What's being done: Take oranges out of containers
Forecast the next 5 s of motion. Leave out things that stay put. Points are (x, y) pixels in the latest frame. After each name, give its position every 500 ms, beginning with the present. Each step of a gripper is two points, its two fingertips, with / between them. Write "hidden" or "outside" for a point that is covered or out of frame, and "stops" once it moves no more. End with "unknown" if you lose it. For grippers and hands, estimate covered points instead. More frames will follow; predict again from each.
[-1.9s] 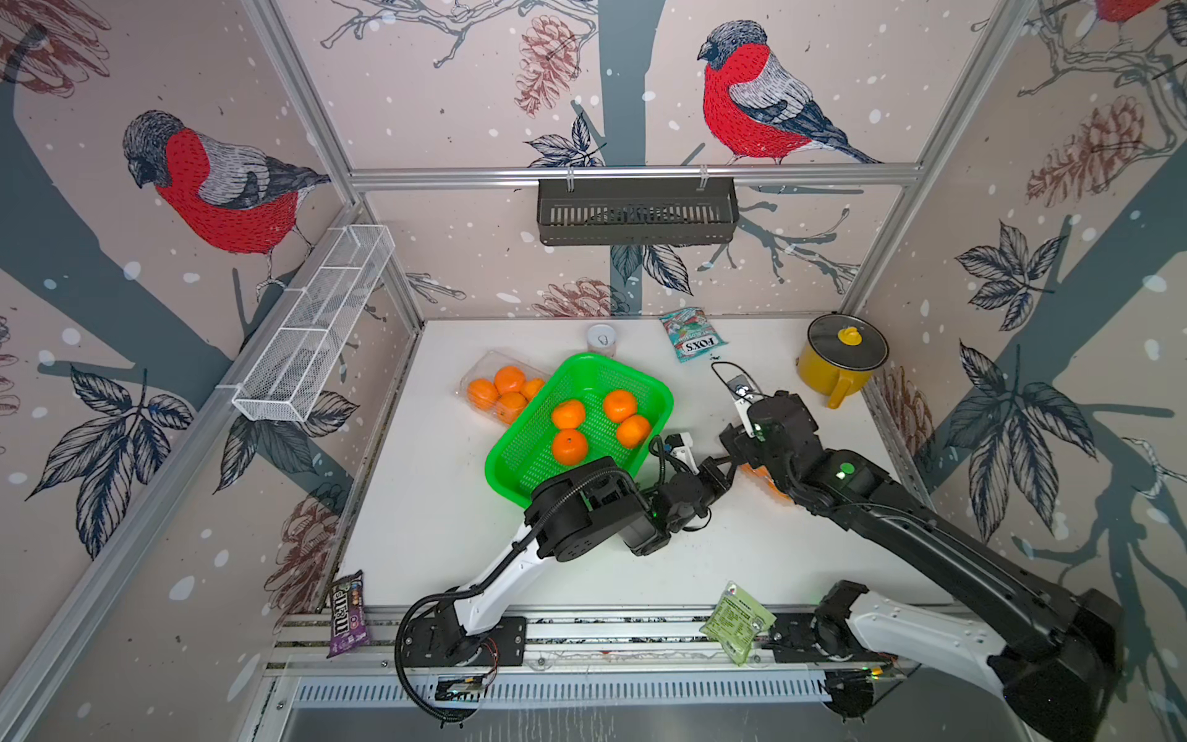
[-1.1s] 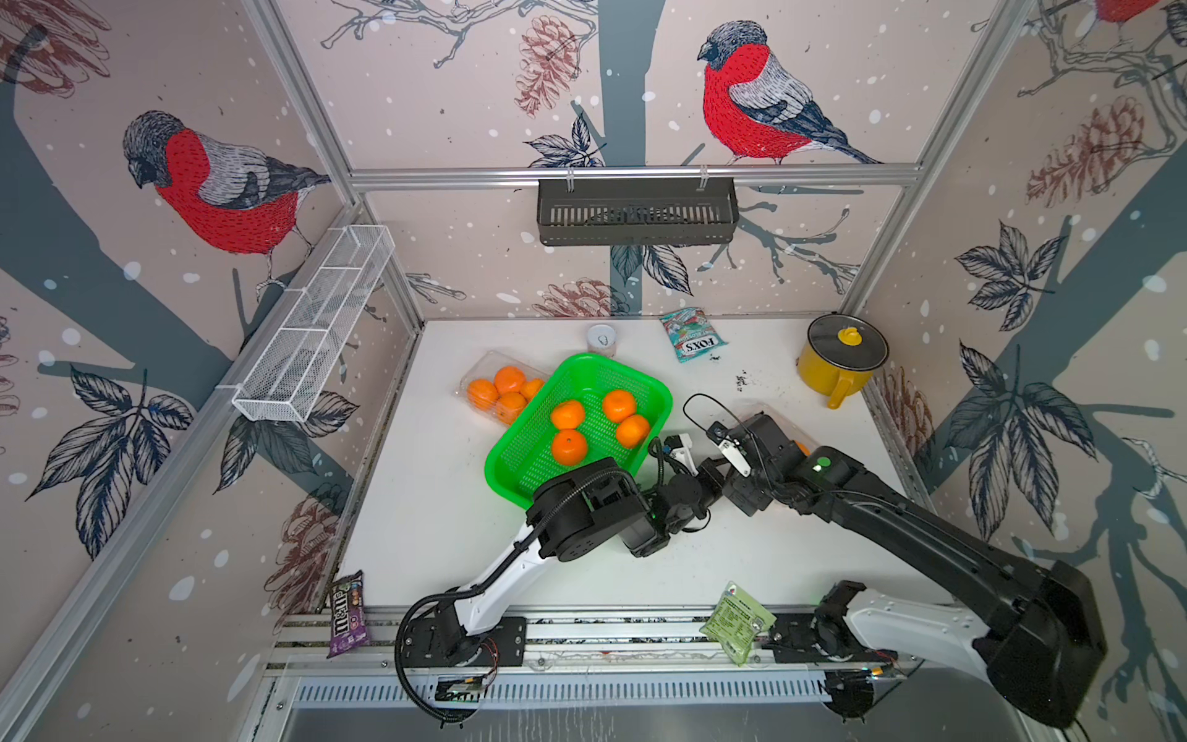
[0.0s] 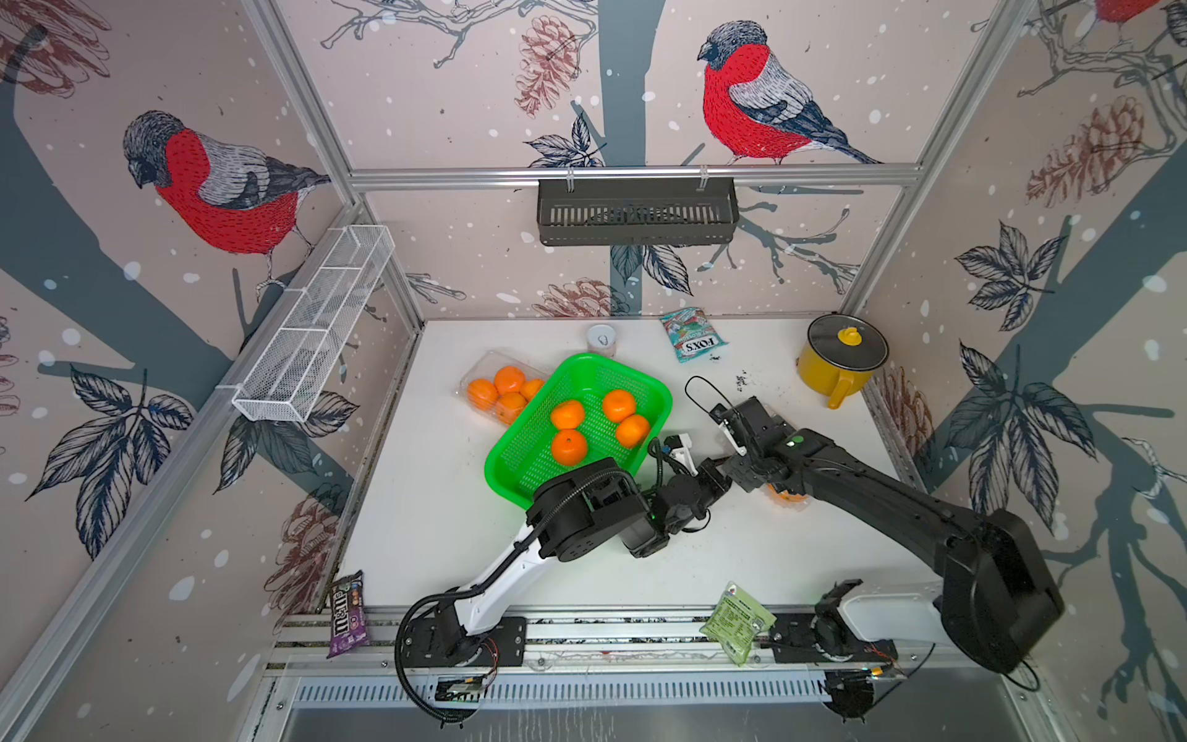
robot's right gripper: (742, 466)/(776, 432) (742, 463)/(776, 430) (748, 444)/(778, 414) (746, 446)/(778, 417) (738, 446)/(770, 420) (745, 444)/(776, 418) (746, 446)/(777, 420) (754, 445)/(781, 421) (755, 440)/(784, 417) stops

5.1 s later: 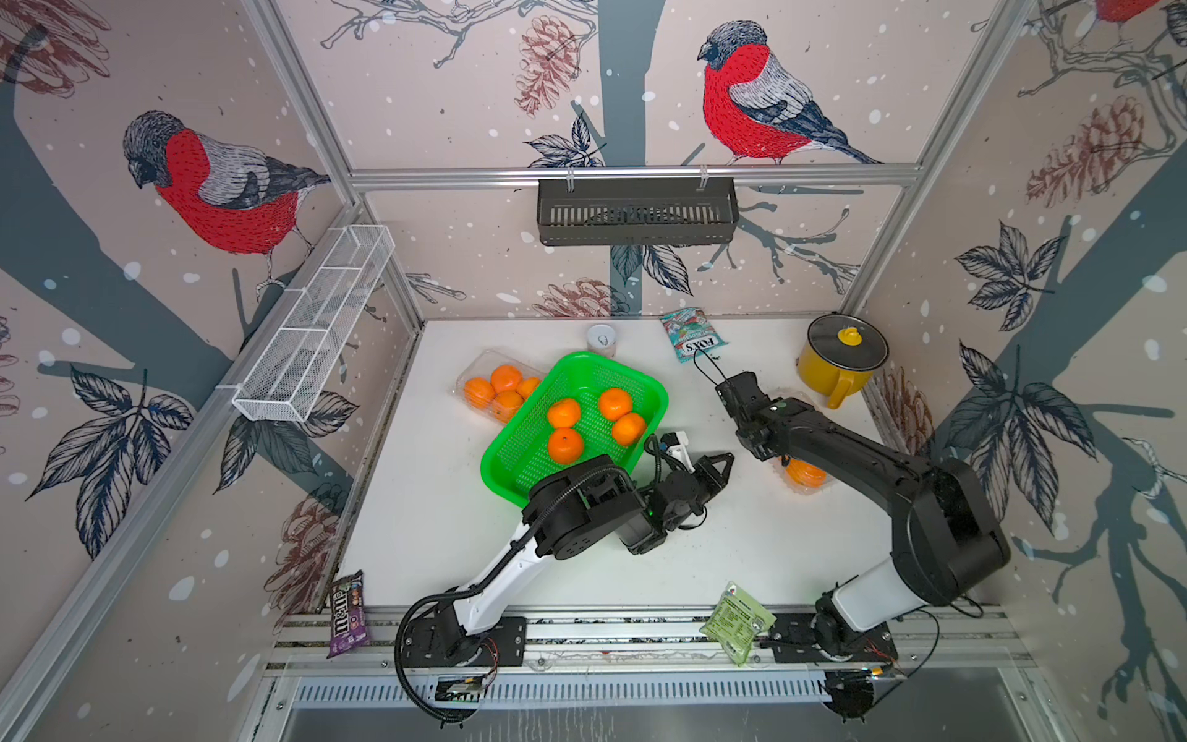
orange: (807, 471) (807, 471) (810, 469) (805, 472) (794, 481) (786, 482) stops
robot's left gripper: (732, 457)/(734, 456) (732, 457)/(734, 456) (732, 458)/(734, 456) (732, 458)/(739, 452) (746, 456)/(755, 449) (746, 459)/(752, 454) (743, 458)/(747, 456) (734, 461)/(737, 459) (730, 464)/(733, 462) (737, 462)/(742, 461) (703, 445)/(729, 450)
robot's right gripper: (764, 436)/(788, 416) (765, 442)/(789, 422) (774, 437)/(784, 428) (774, 430)/(776, 429) (760, 442)/(762, 441) (752, 447)/(753, 446) (757, 428)/(759, 427) (774, 406)/(787, 397) (813, 392)/(842, 376) (858, 349)/(905, 345) (774, 378)/(825, 395)

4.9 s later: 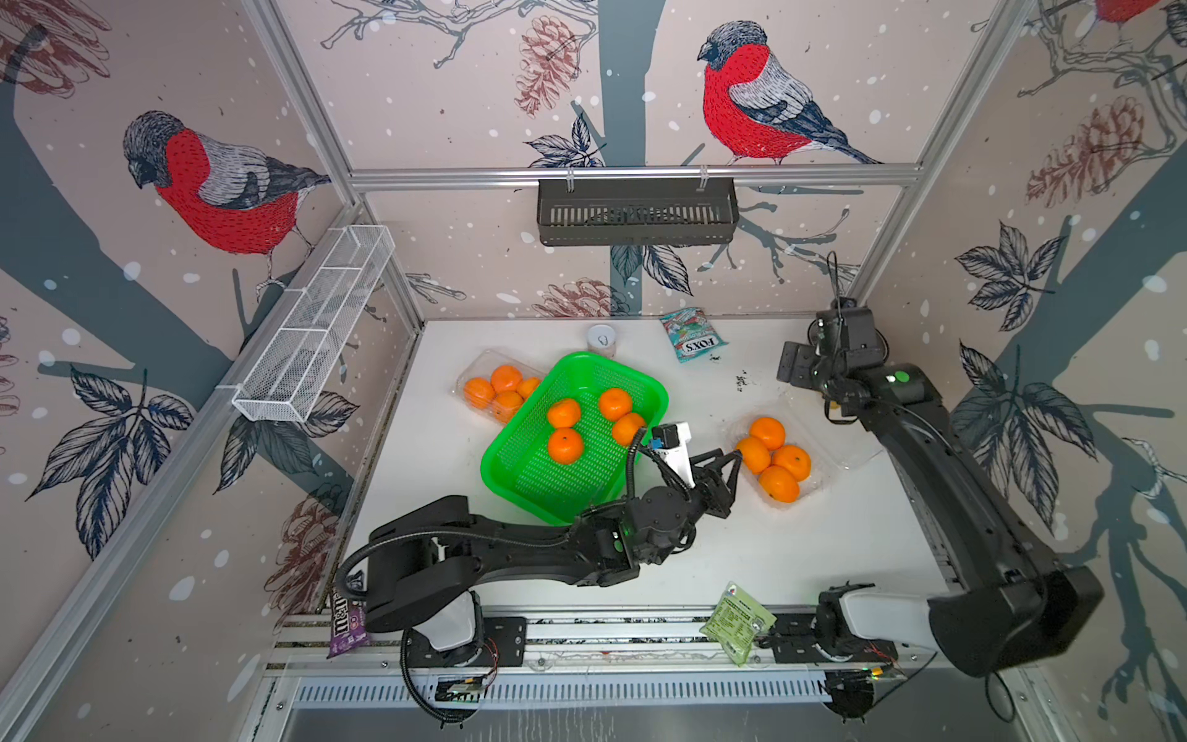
orange: (779, 484) (779, 484) (779, 484) (779, 484) (779, 484) (778, 483) (762, 461) (723, 409) (629, 415) (593, 443) (607, 451)
robot's left gripper: (722, 450)/(740, 452) (606, 436)/(660, 455) (558, 449)/(610, 471) (552, 457)/(604, 477) (538, 452)/(590, 460) (532, 457)/(583, 462) (527, 461)/(577, 460) (513, 459)/(561, 453) (505, 460)/(555, 449) (488, 477)/(533, 463) (490, 478)/(535, 464)
robot's right gripper: (787, 358)/(839, 368) (736, 406)/(772, 430) (767, 453)/(808, 472) (778, 471)/(818, 487) (763, 477)/(803, 489) (765, 478)/(801, 487) (763, 479)/(790, 484) (757, 413)/(779, 416) (602, 397)/(621, 395) (574, 439)/(604, 433) (678, 388)/(722, 395)

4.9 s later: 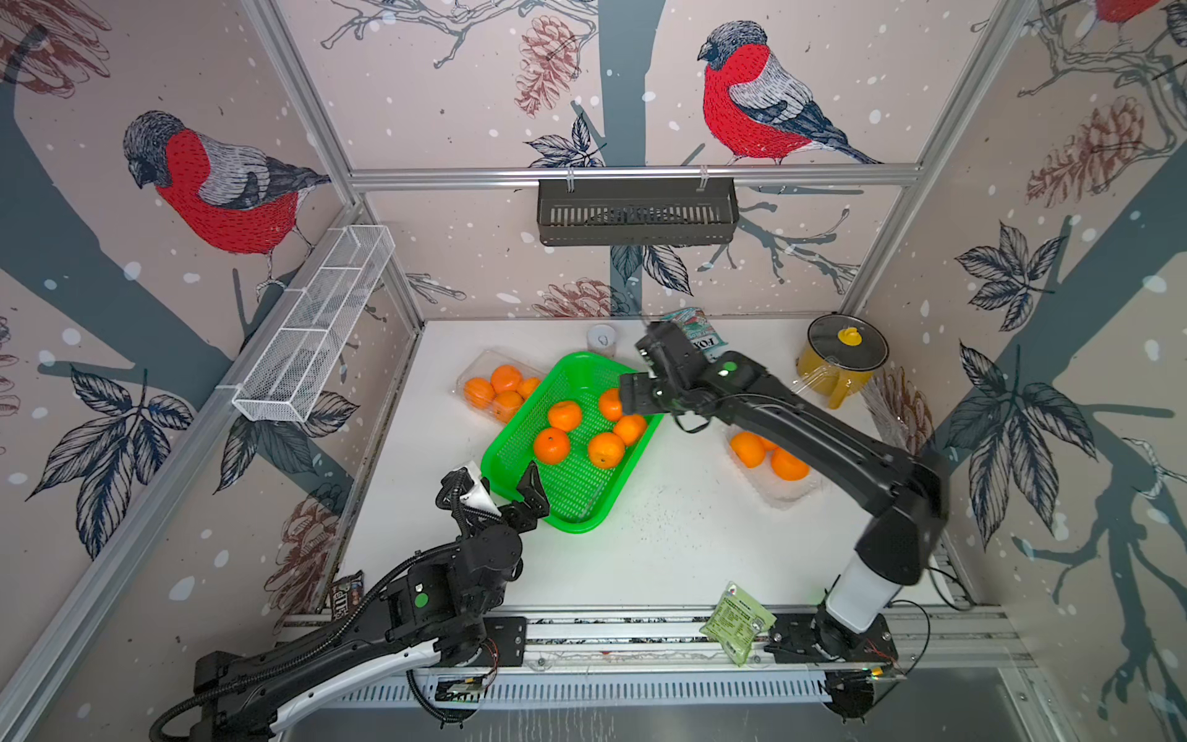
orange: (749, 449) (749, 449) (749, 449) (717, 435) (665, 413) (612, 391) (593, 418) stops
robot's right gripper: (622, 394)/(666, 391) (747, 438)/(787, 460) (740, 430)/(775, 456) (739, 436)/(769, 460) (749, 427)/(766, 440) (617, 381)/(637, 382) (566, 415)/(601, 411) (703, 399)/(753, 409) (780, 466)/(827, 487) (771, 460)/(815, 476) (766, 445)/(812, 457)

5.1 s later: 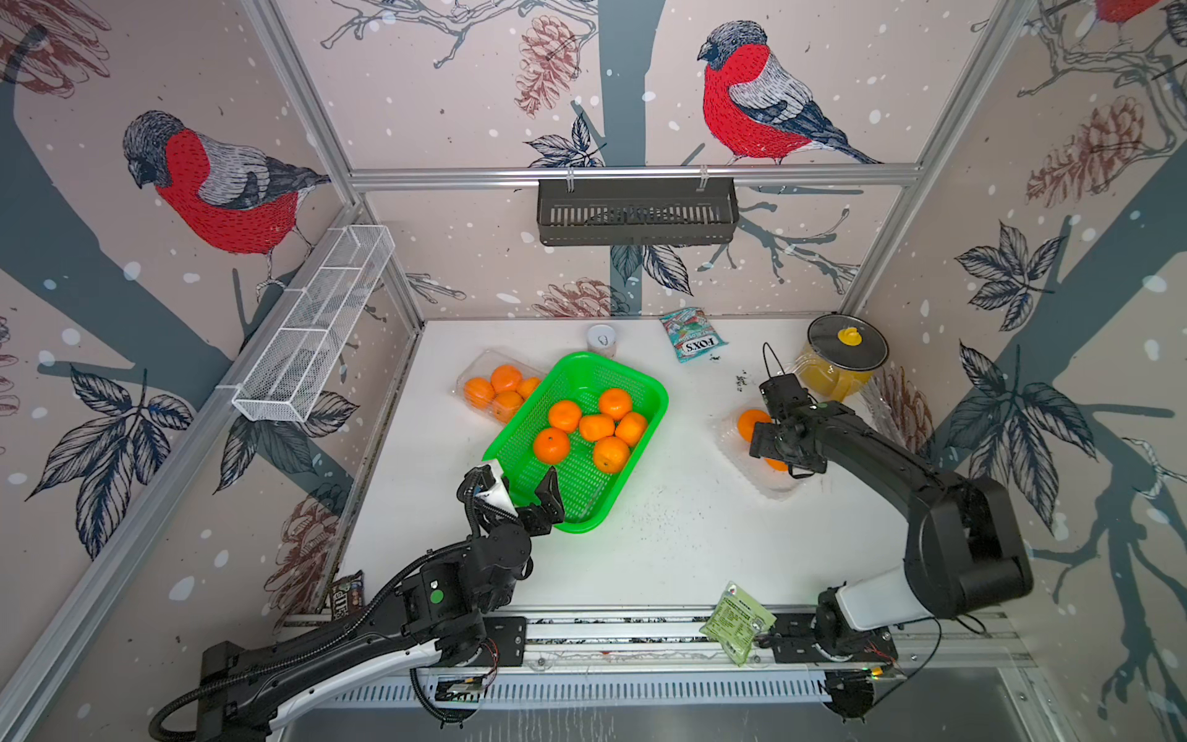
orange: (779, 454) (783, 456) (714, 390) (588, 438) (575, 462) stops
orange: (755, 425) (755, 425) (755, 425) (755, 425) hidden (755, 425) (755, 425) (733, 418) (631, 412) (582, 483) (584, 504)
robot's left gripper: (508, 478)/(553, 470) (505, 479)/(549, 470) (497, 472)/(546, 464) (495, 475)/(542, 465) (492, 481)/(538, 471) (499, 481)/(545, 472) (498, 482)/(545, 473) (504, 482)/(552, 474) (495, 473)/(543, 461) (465, 461)/(515, 443) (474, 425)/(521, 408)
robot's right gripper: (762, 449)/(807, 460) (768, 454)/(804, 461) (703, 389)/(732, 388) (579, 437)/(604, 429) (597, 409)/(643, 400) (743, 425)/(787, 447) (736, 424)/(774, 442) (746, 416)/(770, 424) (611, 421)/(634, 414) (568, 486)/(599, 473) (579, 454)/(622, 437)

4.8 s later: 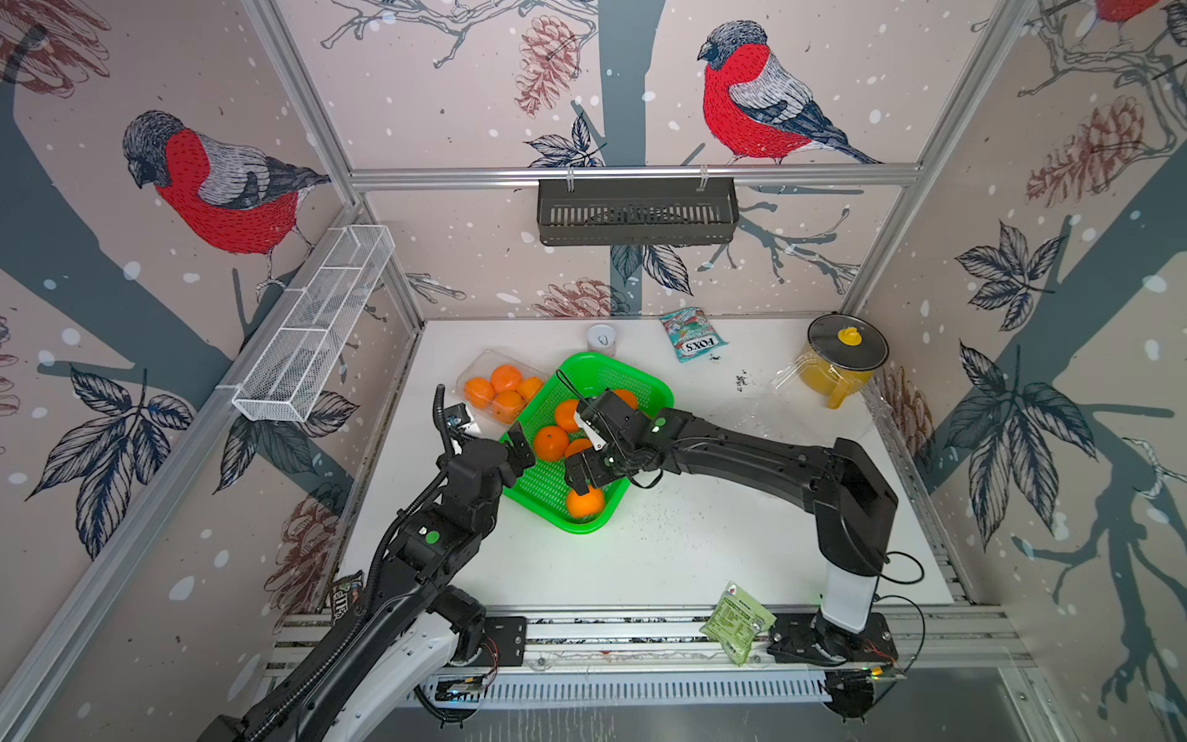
green plastic basket: (581, 441) (581, 441) (581, 441) (618, 451) (656, 454) (679, 456) stops
clear clamshell container: (796, 429) (796, 429) (799, 429) (814, 423) stops
clear clamshell container: (501, 388) (501, 388) (501, 388) (504, 390) (504, 390) (504, 390) (504, 390) (517, 396) (537, 403) (547, 406) (547, 406)
orange: hidden hidden (616, 454) (653, 452) (683, 447) (701, 443) (701, 443) (701, 443) hidden hidden hidden
orange: hidden hidden (601, 427) (627, 434) (652, 435) (668, 436) (668, 436) (668, 436) hidden hidden hidden
orange: (581, 456) (582, 456) (582, 456) (622, 468) (657, 469) (679, 469) stops
orange: (584, 503) (584, 505) (584, 506) (634, 512) (690, 507) (721, 497) (716, 479) (716, 479) hidden hidden hidden
orange: (551, 443) (551, 443) (551, 443) (587, 466) (623, 476) (645, 482) stops
robot's left gripper: (469, 442)/(518, 425) (470, 423)/(506, 406) (462, 458)/(486, 444) (532, 471)/(546, 463) (579, 458)/(596, 450) (469, 332)/(501, 312) (438, 354)/(452, 343) (472, 382)/(477, 375) (491, 423)/(497, 416) (454, 452)/(477, 425) (441, 458)/(468, 423)
robot's right gripper: (567, 480)/(607, 462) (629, 431)/(677, 418) (689, 424)/(737, 420) (723, 425)/(771, 425) (723, 421)/(772, 422) (702, 412)/(750, 406) (694, 423)/(740, 413) (699, 425)/(745, 414) (668, 439)/(708, 412) (580, 440)/(590, 393) (538, 434)/(538, 391)

